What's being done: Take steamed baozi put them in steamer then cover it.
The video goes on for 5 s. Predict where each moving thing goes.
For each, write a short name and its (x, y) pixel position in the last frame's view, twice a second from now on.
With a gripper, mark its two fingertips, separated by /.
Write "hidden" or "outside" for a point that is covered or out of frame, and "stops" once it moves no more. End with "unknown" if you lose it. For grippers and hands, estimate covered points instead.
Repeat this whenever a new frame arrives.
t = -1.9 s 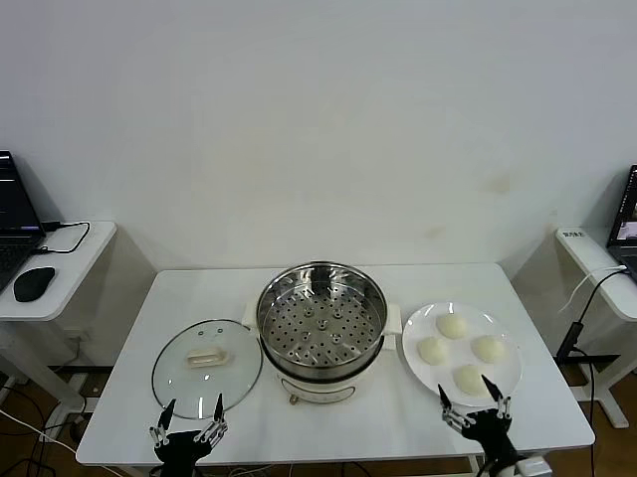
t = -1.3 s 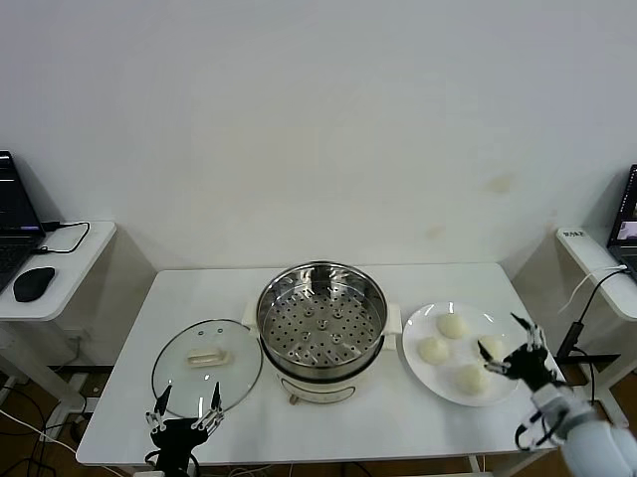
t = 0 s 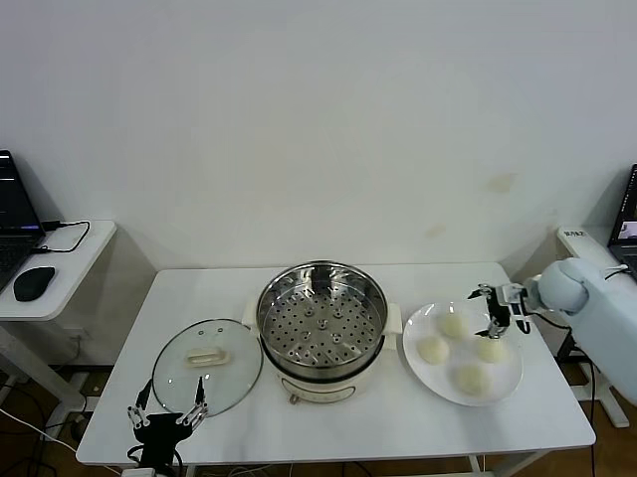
white steamed baozi: (452, 326) (452, 326) (452, 324) (454, 314) (456, 303) (445, 287) (388, 249) (334, 268) (319, 285) (317, 292) (317, 292)
robot's left gripper: (152, 380)/(201, 378) (145, 377)/(195, 375) (142, 377)/(191, 375) (141, 377)/(190, 375) (140, 374)/(190, 372) (144, 368)/(194, 367) (142, 364)/(192, 363) (130, 359)/(181, 357) (127, 357)/(178, 355) stops
robot's right gripper: (472, 301)/(477, 334) (456, 309)/(465, 341) (455, 313)/(463, 341) (454, 316)/(460, 338) (455, 311)/(461, 331) (453, 274)/(459, 296) (391, 230)/(399, 253) (322, 259)/(337, 279) (313, 280)/(332, 295) (305, 282)/(334, 299) (323, 261)/(349, 288)

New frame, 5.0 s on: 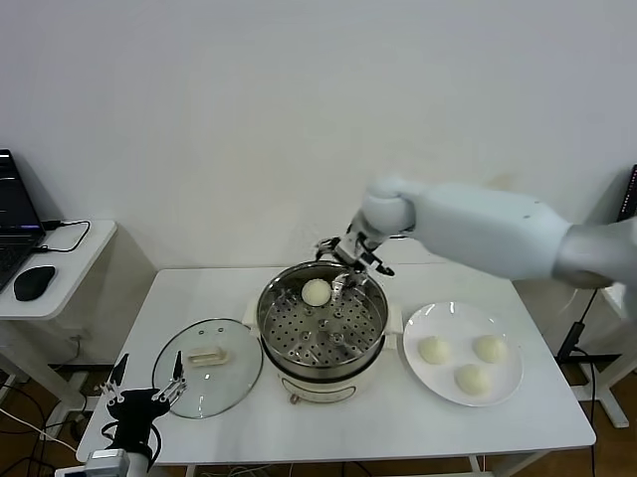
white steamed baozi: (433, 350) (433, 350) (433, 350) (433, 350) (433, 350) (433, 349) (432, 340) (437, 307) (395, 276) (330, 281) (298, 304)
robot's left gripper: (126, 355)/(178, 352) (126, 350)/(178, 349) (125, 353)/(176, 352) (117, 359)/(169, 357) (112, 362)/(165, 359) (112, 362)/(164, 360) (111, 363)/(164, 360) (111, 356)/(165, 354) (112, 348)/(165, 346) (104, 342)/(158, 340) (106, 343)/(160, 339)
robot's right gripper: (323, 261)/(349, 288) (407, 263)/(424, 299) (450, 303)/(463, 340) (448, 327)/(460, 362) (432, 331)/(442, 364) (428, 335)/(435, 363) (430, 336)/(437, 359) (444, 308)/(450, 333) (397, 252)/(402, 279) (322, 269)/(325, 296) (296, 296)/(296, 323)

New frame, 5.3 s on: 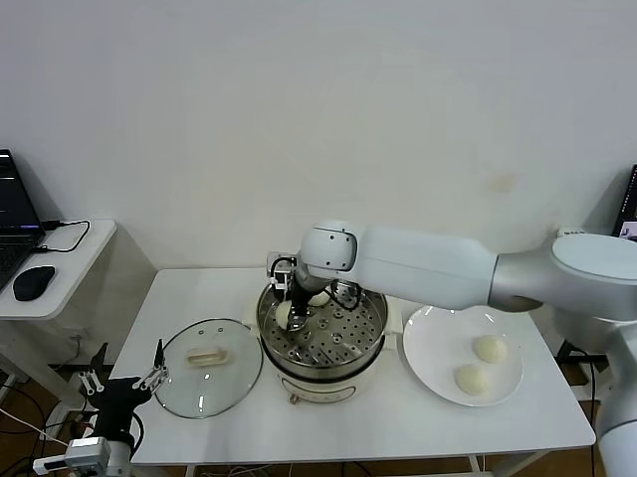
white steamed baozi: (472, 379) (472, 379) (472, 379) (472, 379) (472, 379) (472, 379) (472, 379) (474, 368) (464, 327) (410, 276) (354, 293)
robot's left gripper: (105, 343)/(158, 339) (103, 341)/(157, 338) (105, 341)/(159, 338) (117, 348)/(170, 346) (115, 356)/(168, 354) (107, 361)/(162, 358) (104, 360)/(159, 357) (105, 360)/(159, 357) (105, 357)/(160, 354) (103, 357)/(158, 354) (92, 350)/(150, 347)
robot's right gripper: (290, 302)/(290, 329) (297, 289)/(297, 325) (367, 272)/(376, 310) (453, 307)/(464, 346) (483, 349)/(495, 388) (479, 359)/(490, 397) (472, 366)/(480, 397) (472, 364)/(478, 389) (473, 321)/(478, 345) (406, 254)/(412, 280) (342, 281)/(358, 305)

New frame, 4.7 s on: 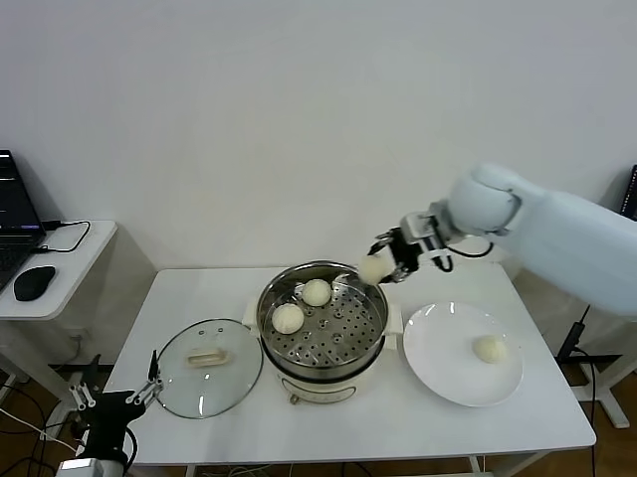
white steamed baozi: (375, 268) (339, 309) (334, 325) (329, 341) (326, 348) stops
white steamed baozi: (489, 348) (489, 348) (489, 348) (489, 348) (489, 348) (489, 348) (489, 348) (489, 348) (489, 346) (489, 345) (468, 326)
robot's left gripper: (98, 355)/(154, 352) (91, 350)/(148, 345) (83, 352)/(142, 346) (84, 351)/(143, 345) (86, 344)/(144, 340) (94, 340)/(151, 337) (102, 345)/(157, 343) (97, 351)/(154, 348) stops
robot's right gripper: (372, 257)/(381, 283) (332, 300)/(351, 321) (318, 336)/(344, 350) (311, 334)/(347, 351) (329, 284)/(361, 311) (424, 270)/(443, 306) (479, 309)/(494, 345) (497, 326)/(511, 361) (491, 330)/(503, 363) (487, 336)/(496, 362) (487, 329)/(494, 351)

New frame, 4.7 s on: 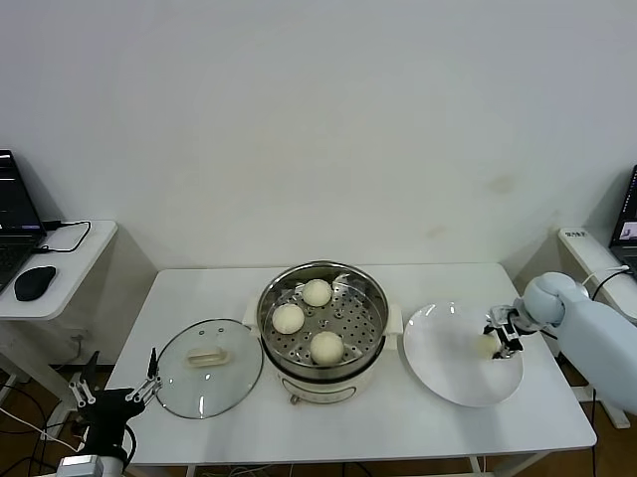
white steamed baozi: (489, 345) (454, 314) (420, 284) (389, 276) (364, 303) (352, 315) stops
robot's left gripper: (96, 351)/(152, 348) (95, 349)/(152, 346) (99, 345)/(155, 342) (99, 344)/(156, 341) (97, 343)/(154, 340) (101, 342)/(157, 339) (100, 341)/(156, 338) (99, 342)/(154, 338) (100, 342)/(155, 337) (112, 339)/(164, 343) (147, 337)/(180, 358)
robot's right gripper: (487, 336)/(495, 358) (487, 317)/(494, 340) (449, 265)/(455, 290) (373, 262)/(376, 288) (356, 297)/(357, 322) (356, 304)/(357, 328) (357, 296)/(357, 330) (357, 273)/(353, 310) (369, 251)/(348, 284) (437, 265)/(402, 286) (516, 331)/(475, 336)

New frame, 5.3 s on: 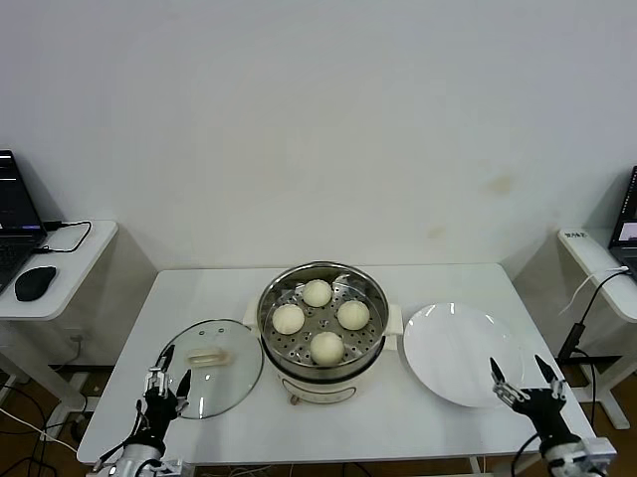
glass lid with cream handle: (208, 369) (208, 369) (208, 368) (208, 367) (204, 364) (193, 358) (167, 343) (163, 317) (207, 304) (260, 306) (306, 310)
robot's left gripper: (172, 345)/(190, 370) (191, 344)/(200, 369) (195, 332)/(202, 357) (197, 322)/(205, 346) (201, 330)/(205, 340) (197, 331)/(199, 333) (170, 316)/(171, 318) (141, 278)/(142, 281) (191, 263)/(192, 266) (253, 259)/(254, 262) (300, 266)/(300, 269)
robot's right gripper: (540, 357)/(497, 357) (550, 382)/(506, 380) (552, 390)/(507, 387) (549, 393)/(505, 390) (543, 394)/(499, 392) (536, 395)/(493, 393) (530, 393)/(487, 393) (520, 393)/(477, 395) (511, 394)/(467, 397) (503, 397)/(460, 401) (496, 400)/(454, 405)

